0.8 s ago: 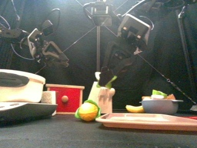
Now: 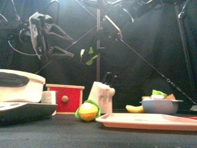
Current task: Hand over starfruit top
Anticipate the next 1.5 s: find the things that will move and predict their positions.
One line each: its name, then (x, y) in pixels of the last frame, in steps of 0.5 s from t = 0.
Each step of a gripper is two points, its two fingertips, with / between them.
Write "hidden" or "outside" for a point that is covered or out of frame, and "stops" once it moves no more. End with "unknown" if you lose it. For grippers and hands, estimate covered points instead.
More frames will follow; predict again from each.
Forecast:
green toy starfruit piece: (89, 56) (83, 47) (83, 48) (82, 52)
left gripper: (74, 42)/(74, 56) (79, 39)/(78, 60) (84, 37)/(86, 59) (84, 43)/(87, 61)
right gripper: (83, 63)/(90, 60) (76, 53)/(84, 50) (77, 54)/(84, 51) (75, 57)/(83, 55)

